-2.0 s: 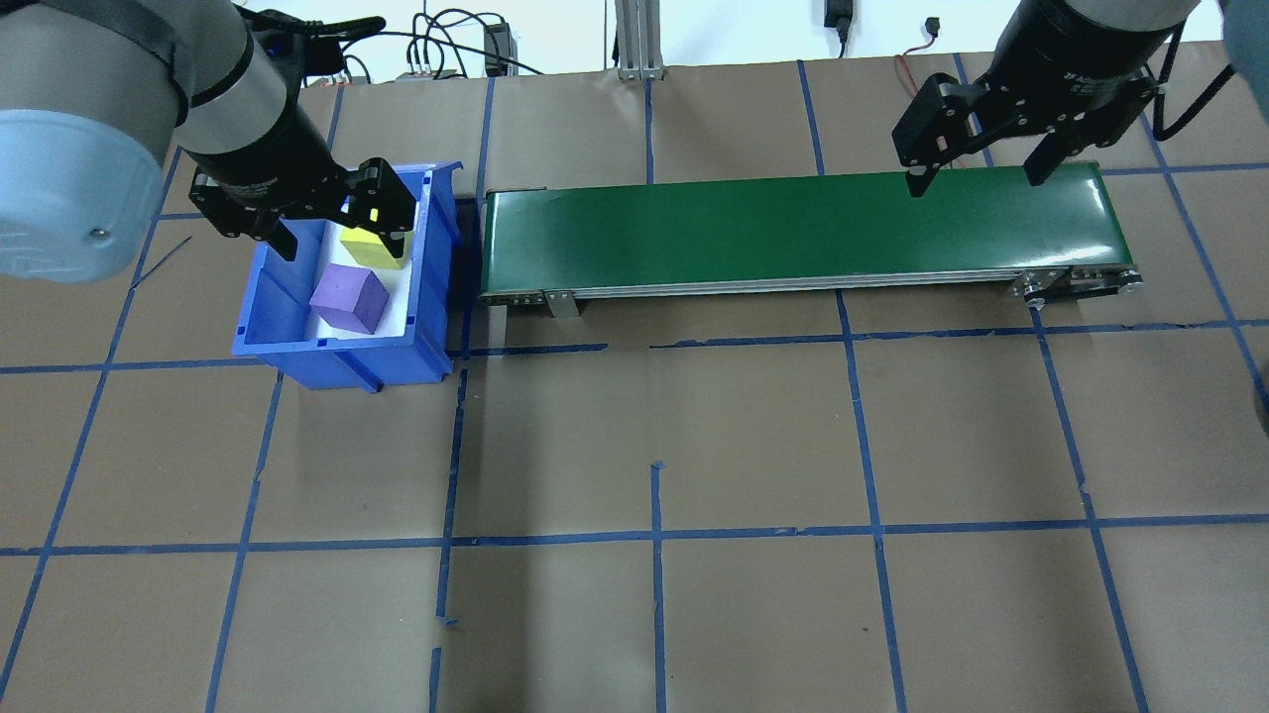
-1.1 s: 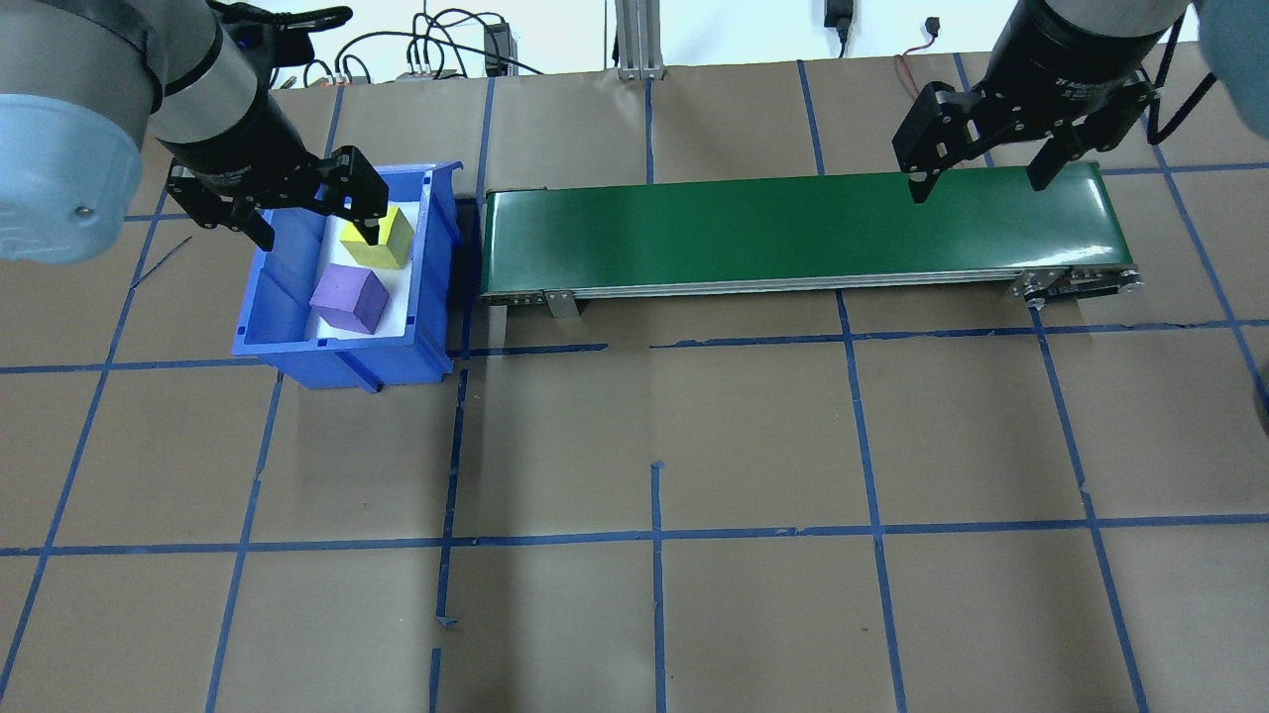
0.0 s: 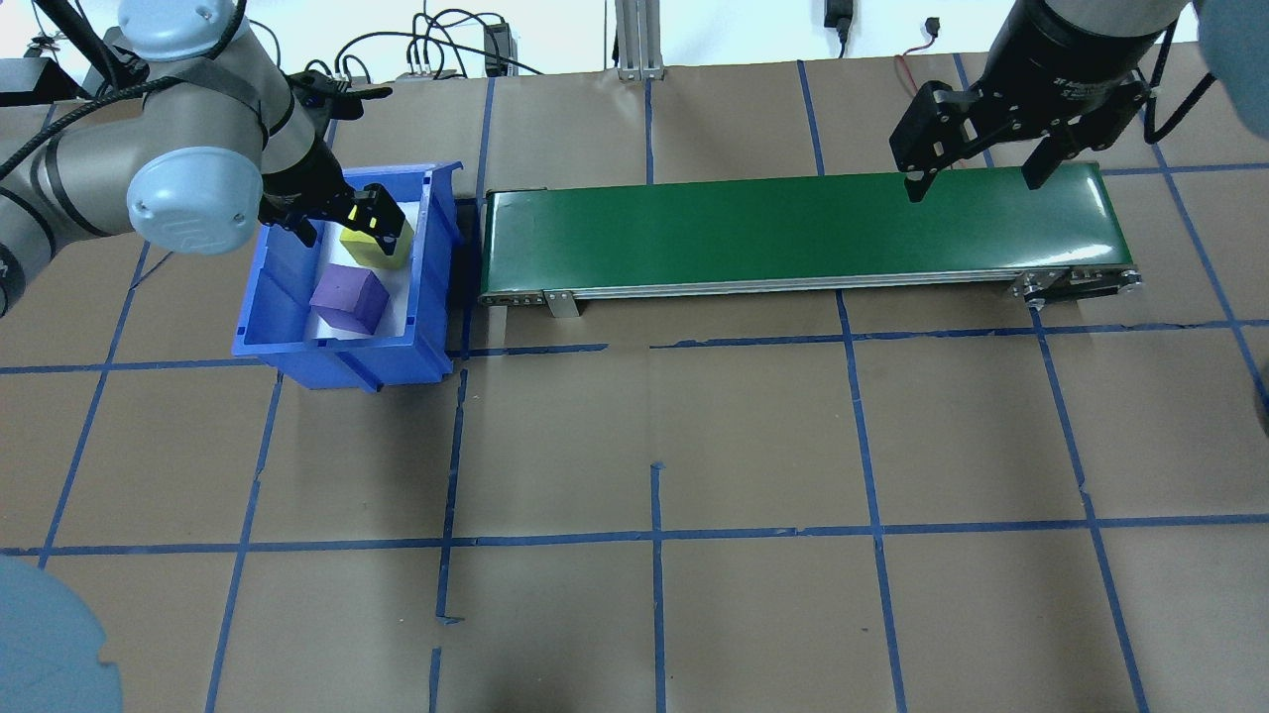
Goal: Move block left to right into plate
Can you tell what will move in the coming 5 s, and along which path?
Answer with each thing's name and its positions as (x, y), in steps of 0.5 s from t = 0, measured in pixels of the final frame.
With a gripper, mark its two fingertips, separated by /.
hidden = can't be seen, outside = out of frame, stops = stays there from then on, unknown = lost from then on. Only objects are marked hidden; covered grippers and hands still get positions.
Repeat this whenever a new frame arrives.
purple block: (349, 299) (349, 299) (349, 299) (349, 299) (349, 299) (349, 299) (348, 297) (330, 273) (345, 198) (475, 188) (538, 211)
left gripper: (309, 244)/(389, 252) (309, 244)/(385, 257) (318, 266)/(389, 279) (322, 275)/(390, 291) (316, 264)/(385, 281) (317, 266)/(384, 282) (318, 274)/(384, 291) (300, 251)/(349, 265) (312, 174)/(362, 186) (440, 166)/(491, 175) (502, 191)/(556, 196)

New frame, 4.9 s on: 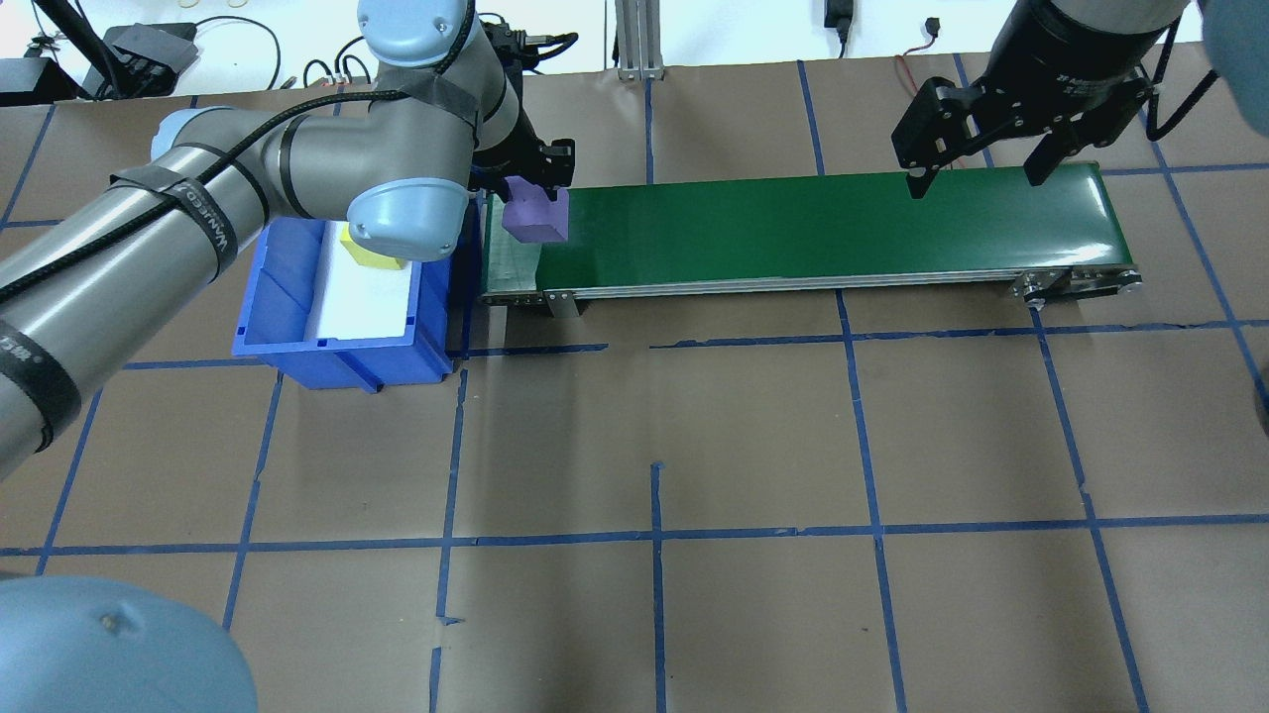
purple block: (535, 210) (560, 219) (588, 218) (616, 218) (640, 217) (666, 216) (693, 214) (720, 213) (745, 212) (770, 210) (797, 210)
yellow block: (377, 236) (377, 236) (377, 236) (377, 236) (377, 236) (377, 235) (377, 230) (373, 182) (432, 144) (514, 192) (560, 219)
left gripper: (504, 192)/(555, 198) (484, 180)/(562, 182) (381, 147)/(470, 145) (306, 181)/(389, 184) (317, 205)/(394, 211) (334, 223)/(403, 229) (339, 217)/(397, 227) (335, 170)/(393, 182) (391, 136)/(454, 142) (475, 186)/(532, 188) (488, 195)/(561, 185)

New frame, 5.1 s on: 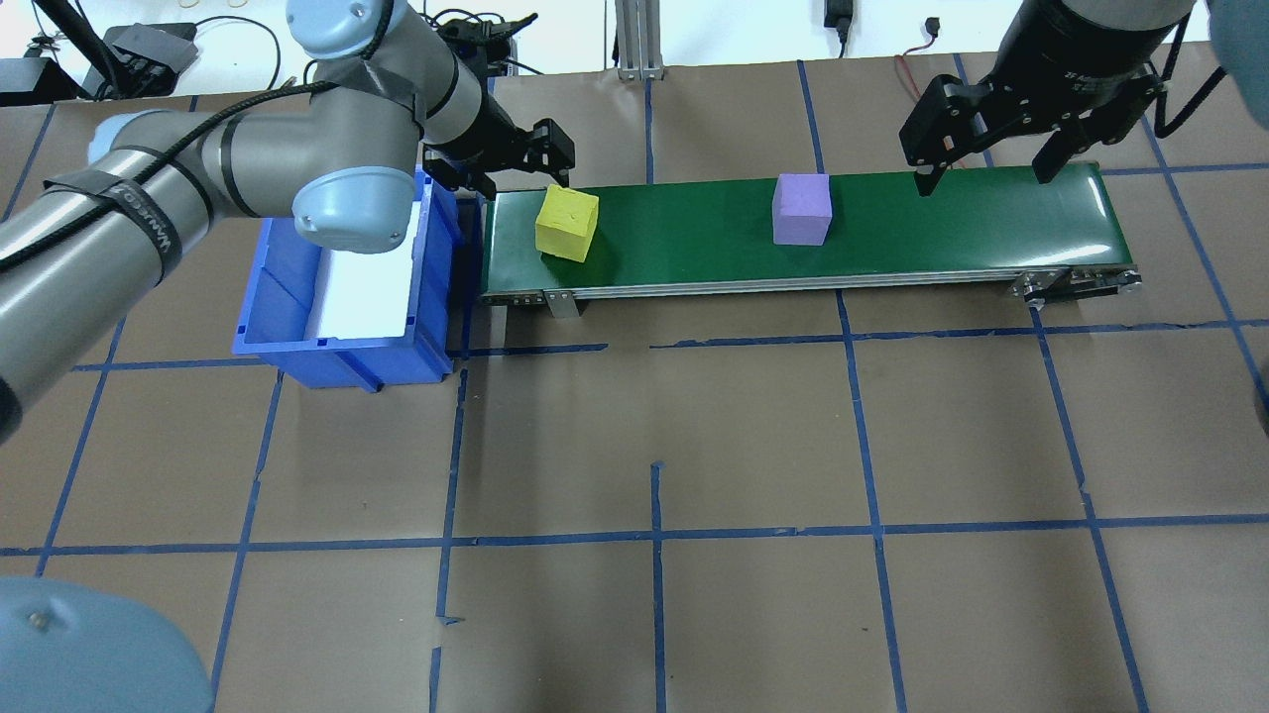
purple block: (801, 210) (829, 208) (857, 206) (885, 206) (913, 204) (942, 202) (970, 202) (994, 202) (1103, 182) hidden hidden
yellow block: (567, 224) (591, 222) (617, 222) (644, 220) (671, 218) (700, 218) (728, 216) (752, 214) (780, 214) (808, 212) (836, 210)
left gripper: (490, 196)/(565, 184) (397, 183)/(489, 171) (276, 274)/(387, 254) (277, 288)/(389, 268) (284, 279)/(393, 259) (285, 279)/(394, 259) (286, 278)/(395, 258) (287, 279)/(396, 259) (290, 279)/(399, 259) stops
right gripper: (924, 194)/(1043, 182) (990, 160)/(1104, 159) (1079, 123)/(1174, 141) (1025, 134)/(1097, 151) (982, 133)/(1042, 155) (961, 149)/(1017, 173) (945, 173)/(1014, 187) (962, 195)/(1035, 194) (1069, 182)/(1146, 162) outside outside

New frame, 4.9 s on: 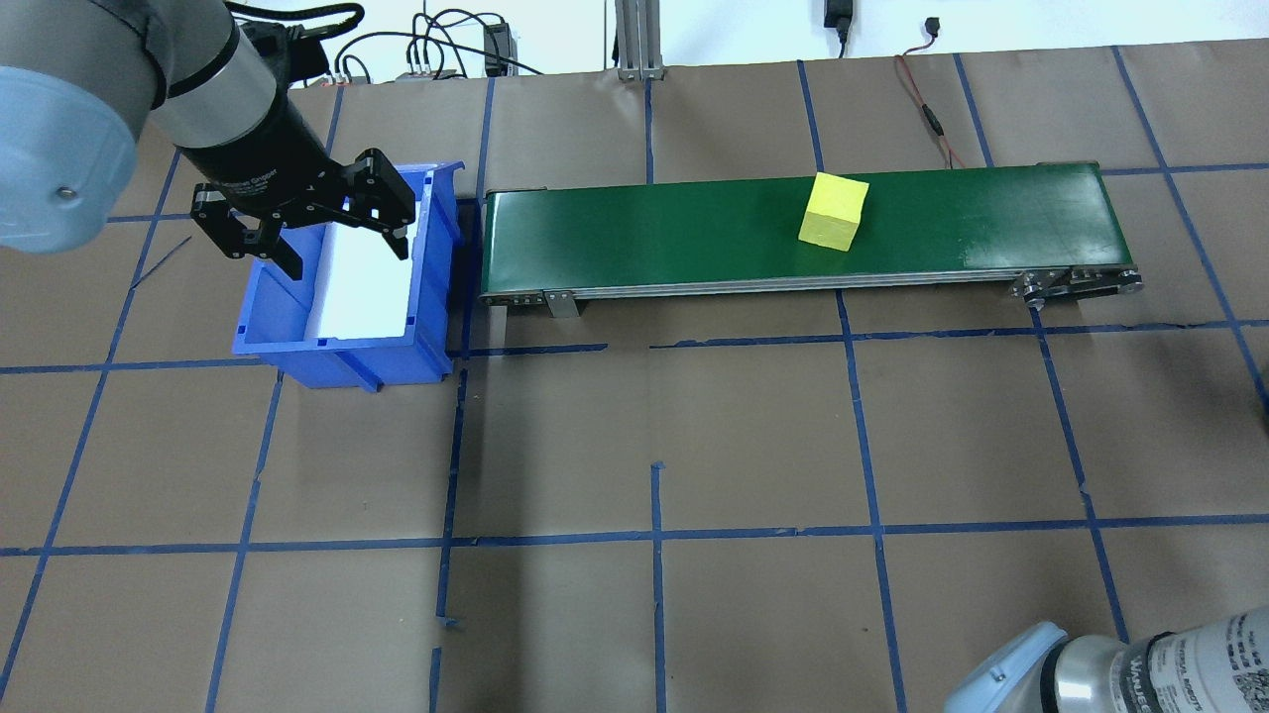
yellow block: (833, 210) (861, 210) (889, 208) (917, 207) (945, 205) (971, 205) (1007, 211) (1123, 248) (1196, 271) hidden hidden
left gripper: (297, 277)/(404, 257) (299, 284)/(406, 264) (301, 290)/(408, 271) (307, 289)/(415, 272) (302, 272)/(412, 256) (299, 262)/(409, 246) (298, 261)/(409, 246) (277, 256)/(392, 248) (276, 258)/(392, 252) (293, 265)/(408, 257) (292, 265)/(407, 259)
right gripper: outside outside (1146, 168)/(1231, 164) (1049, 133)/(1125, 154) (969, 128)/(1039, 163) (947, 159)/(1018, 186) (971, 197)/(1045, 202) (1081, 238)/(1166, 225) (1150, 263)/(1241, 240) outside outside

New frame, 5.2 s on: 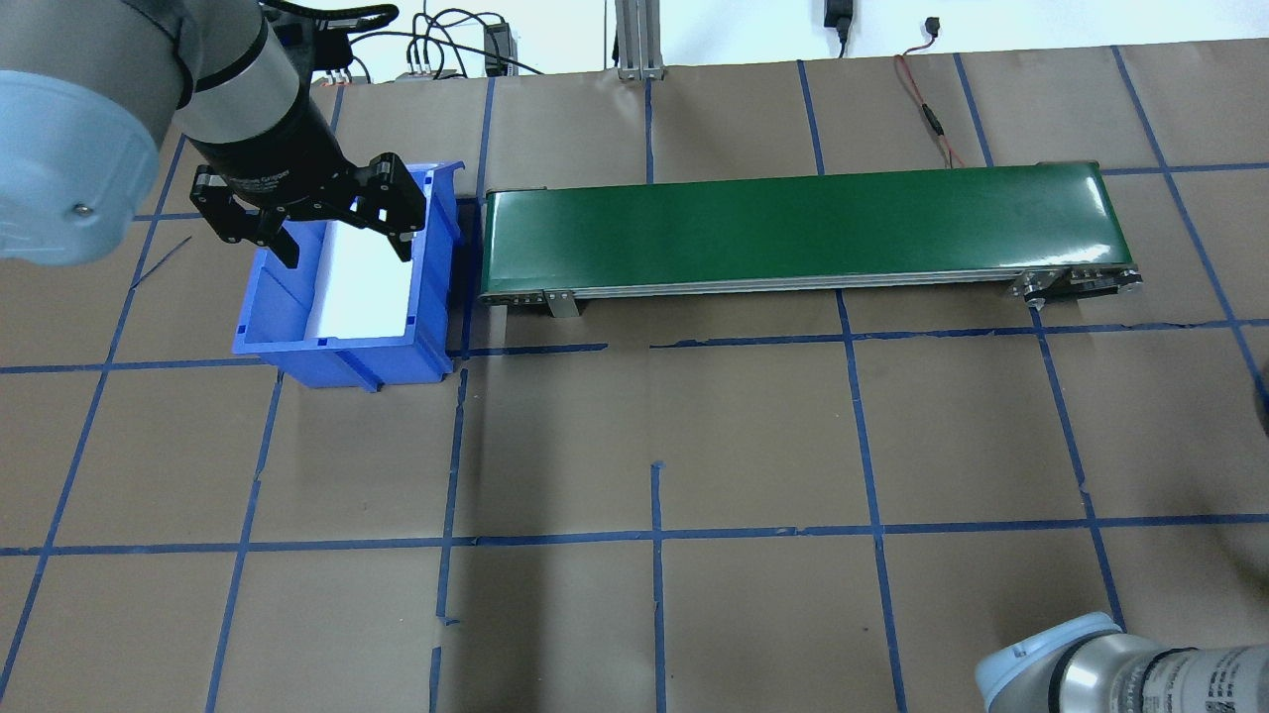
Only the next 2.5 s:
right gripper: outside outside outside (1178, 279)/(1245, 269) (1015, 203)/(1122, 195) (926, 151)/(1043, 143)

